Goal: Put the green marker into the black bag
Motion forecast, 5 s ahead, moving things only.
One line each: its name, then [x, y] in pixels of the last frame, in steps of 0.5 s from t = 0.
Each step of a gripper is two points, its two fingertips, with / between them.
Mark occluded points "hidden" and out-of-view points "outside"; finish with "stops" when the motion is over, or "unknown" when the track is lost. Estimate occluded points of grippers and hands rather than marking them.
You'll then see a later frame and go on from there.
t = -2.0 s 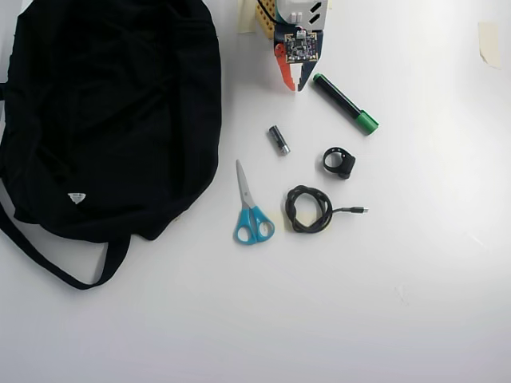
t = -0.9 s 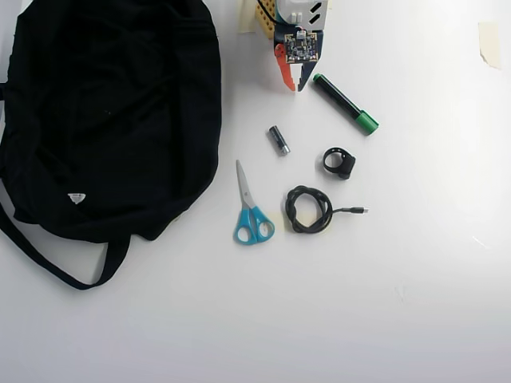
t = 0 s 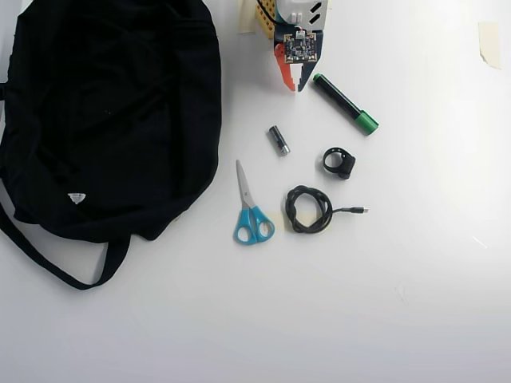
gripper: [303, 92]/[303, 92] [320, 130]/[320, 130] [346, 170]/[346, 170] [355, 212]/[355, 212] [338, 217]/[338, 217] [355, 182]/[355, 182] [355, 125]/[355, 125] [348, 114]/[348, 114] [349, 110]/[349, 110] [364, 97]/[364, 97] [370, 95]/[366, 102]

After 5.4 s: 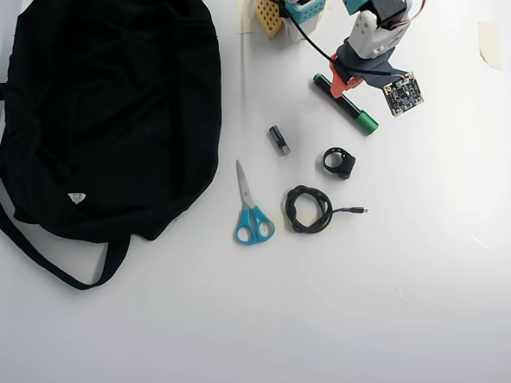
green marker: [347, 105] [347, 105] [347, 105] [347, 105] [347, 105] [347, 105] [351, 102] [355, 103] [365, 108] [359, 119] [293, 126]
gripper: [356, 93]/[352, 102] [352, 98]/[344, 116] [359, 94]/[350, 114] [360, 89]/[352, 109] [360, 91]/[352, 111] [353, 90]/[345, 109] [353, 90]/[351, 95] [353, 90]/[351, 95] [367, 97]/[364, 102] [349, 113]/[346, 117] [308, 127]/[303, 130]

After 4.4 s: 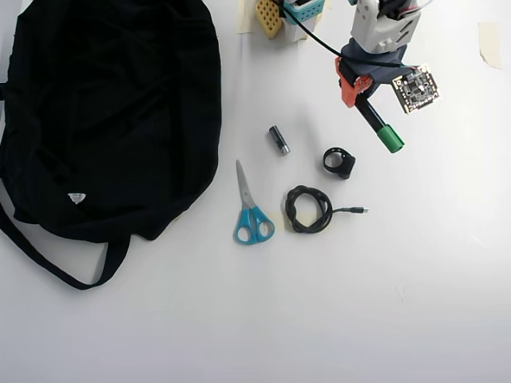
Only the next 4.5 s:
green marker: [370, 115] [313, 133] [214, 99] [114, 65] [102, 69] [111, 82] stops
gripper: [363, 106]/[361, 111] [317, 124]/[312, 128] [266, 126]/[260, 127] [172, 94]/[166, 92] [146, 107]/[130, 98] [294, 85]/[290, 85] [328, 72]/[328, 72] [315, 93]/[315, 93] [309, 88]/[309, 88] [309, 88]/[309, 88]

